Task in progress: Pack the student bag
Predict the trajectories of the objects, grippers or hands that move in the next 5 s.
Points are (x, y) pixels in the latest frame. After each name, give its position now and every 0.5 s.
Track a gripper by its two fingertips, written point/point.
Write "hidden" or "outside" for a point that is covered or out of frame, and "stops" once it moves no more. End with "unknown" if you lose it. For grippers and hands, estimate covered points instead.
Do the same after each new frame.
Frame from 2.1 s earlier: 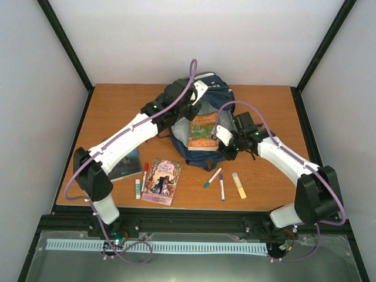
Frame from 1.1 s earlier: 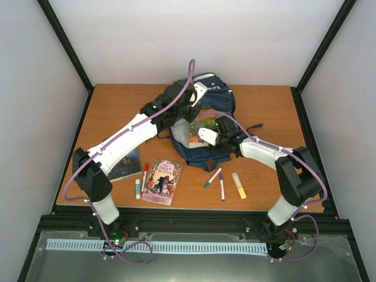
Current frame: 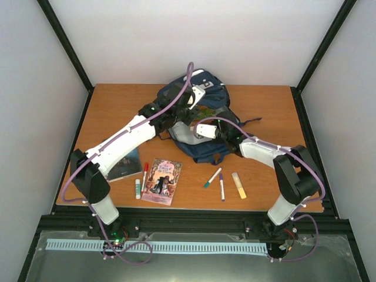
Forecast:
orange and green book: (201, 118) (201, 119) (197, 116) (198, 124) (194, 120) (193, 118) (190, 116) (191, 116) (191, 115) (189, 113) hidden
left gripper: (193, 120)/(190, 122) (192, 122)/(189, 123) (192, 122)/(189, 124) (192, 123)/(189, 125) (192, 123)/(189, 125) (192, 123)/(189, 125) (191, 123)/(189, 125) (191, 124)/(189, 126) (191, 125)/(189, 127) (193, 129)/(189, 132) (195, 133)/(189, 138)
right gripper: (207, 127)/(208, 131) (210, 128)/(210, 132) (204, 123)/(205, 126) (207, 129)/(208, 132) (201, 119)/(203, 122) (201, 115)/(203, 118) (194, 118)/(195, 121) (197, 120)/(199, 123) (200, 120)/(201, 123) (204, 130)/(206, 133) (218, 148)/(220, 152)

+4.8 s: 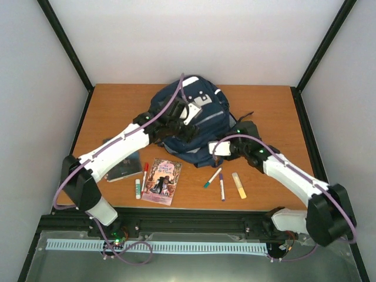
navy backpack: (194, 120) (198, 118) (202, 116) (206, 115) (213, 114) stops
pink illustrated book: (162, 182) (162, 182) (162, 182) (162, 182) (162, 182) (162, 182) (162, 182) (162, 182) (162, 182) (163, 181) (169, 177)
left gripper: (197, 136)/(190, 141) (191, 128)/(186, 133) (185, 120)/(181, 125) (179, 112)/(177, 116) (188, 105)/(186, 110) (175, 108)/(173, 117) (161, 132)/(161, 142) (160, 157)/(159, 166) (162, 177)/(160, 187) (165, 185)/(162, 195) (173, 186)/(170, 195)
right gripper: (216, 150)/(218, 155) (221, 142)/(223, 146) (226, 134)/(227, 138) (231, 126)/(232, 129) (236, 130)/(237, 133) (239, 125)/(241, 131) (210, 147)/(212, 152) (197, 168)/(196, 172) stops

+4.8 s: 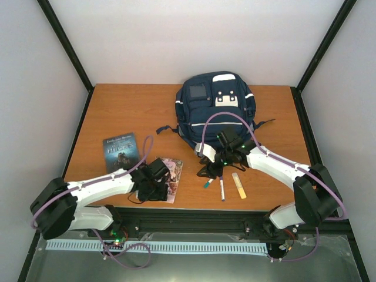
pink illustrated book: (164, 180) (179, 170) (180, 170) (179, 169) (178, 169) (179, 168) (179, 167) (179, 167) (178, 164) (176, 159) (183, 144)
left gripper: (167, 189)/(163, 199) (186, 179)/(183, 188) (182, 163)/(180, 174) (178, 158)/(178, 169) (178, 158)/(177, 166) (177, 159)/(176, 164) (179, 160)/(177, 164) (180, 161)/(178, 164) (177, 160)/(176, 162) (171, 157)/(171, 159) (176, 143)/(175, 145)
right gripper: (198, 172)/(197, 175) (200, 168)/(199, 171) (194, 165)/(194, 169) (191, 168)/(191, 172) (191, 170)/(191, 174) (190, 169)/(191, 173) (189, 168)/(190, 172) (188, 167)/(189, 171) (190, 164)/(191, 169) (194, 159)/(195, 164) (203, 146)/(207, 152)

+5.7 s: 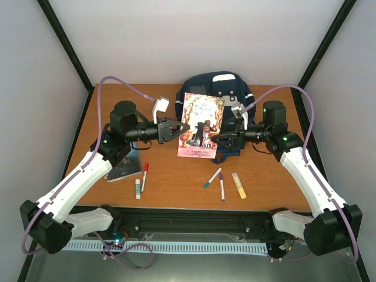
pink illustrated book: (201, 126) (202, 125) (203, 126) (217, 119) (244, 119) (262, 125) (264, 127) (263, 127) (261, 126) (248, 140) (238, 148)
left gripper: (190, 126)/(189, 128) (191, 125)/(190, 128) (192, 125)/(191, 128) (193, 125)/(192, 129) (203, 132)/(198, 138) (217, 140)/(210, 146) (224, 146)/(219, 149) (223, 146)/(220, 148) (223, 135)/(221, 137) (223, 131)/(221, 133) (223, 130)/(221, 132)
right gripper: (211, 137)/(212, 140) (211, 136)/(212, 139) (211, 135)/(212, 137) (223, 127)/(223, 129) (247, 127)/(248, 129) (264, 133)/(264, 135) (265, 135)/(266, 137) (264, 134)/(265, 137) (263, 132)/(263, 134) (252, 143)/(253, 146) (243, 151)/(244, 153)

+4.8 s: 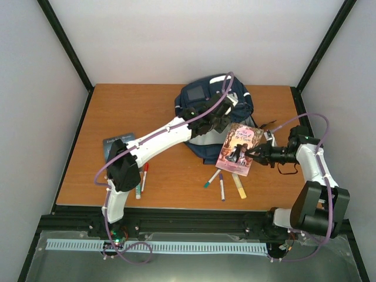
navy backpack: (215, 118) (215, 119) (215, 121) (215, 122) (214, 122) (212, 123) (209, 124) stops
pink illustrated book: (240, 149) (235, 146) (230, 142) (226, 139) (222, 128) (220, 129) (217, 130) (215, 130) (214, 130) (212, 124) (210, 118)
left gripper: (223, 130)/(221, 132) (223, 130)/(221, 132) (223, 130)/(221, 132) (223, 130)/(220, 132) (223, 130)/(220, 132) (220, 131)/(217, 132) (217, 132)/(215, 133) (216, 131)/(213, 133) (213, 129)/(211, 131) (211, 128)/(209, 130) (210, 128)/(207, 130)
right gripper: (245, 152)/(246, 155) (241, 148)/(241, 150) (236, 144)/(237, 146) (232, 140)/(232, 142) (227, 131)/(227, 133) (228, 137)/(230, 140) (230, 143)/(232, 147) (217, 148)/(219, 151) (215, 152)/(217, 155) (212, 143)/(214, 146) (208, 134)/(211, 137)

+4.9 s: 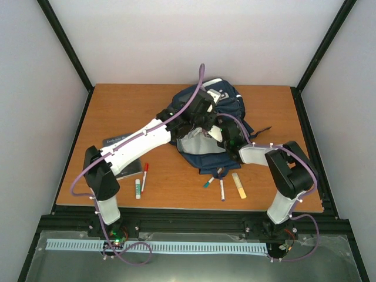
dark blue book: (122, 157) (122, 157) (122, 157) (122, 157) (122, 157) (122, 157) (122, 157) (122, 157) (127, 155) (142, 149) (156, 150)
red-capped marker: (145, 177) (145, 177) (145, 177) (145, 177) (145, 177) (145, 177) (145, 177) (145, 177) (147, 177) (152, 178) (154, 179)
left gripper: (210, 127)/(207, 129) (210, 129)/(207, 131) (211, 134)/(206, 139) (189, 138)/(184, 147) (157, 138)/(155, 148) (135, 139)/(135, 147) (125, 142)/(116, 154) (125, 145)/(109, 160) (131, 144)/(114, 157) (148, 143)/(131, 154) (163, 153)/(146, 164)
right gripper: (209, 135)/(211, 137) (213, 138)/(215, 141) (219, 154)/(223, 158) (217, 161)/(222, 167) (215, 162)/(221, 168) (215, 165)/(220, 170) (214, 168)/(219, 172) (213, 170)/(218, 174) (212, 171)/(217, 176) (211, 172)/(215, 176) (210, 169)/(215, 175)

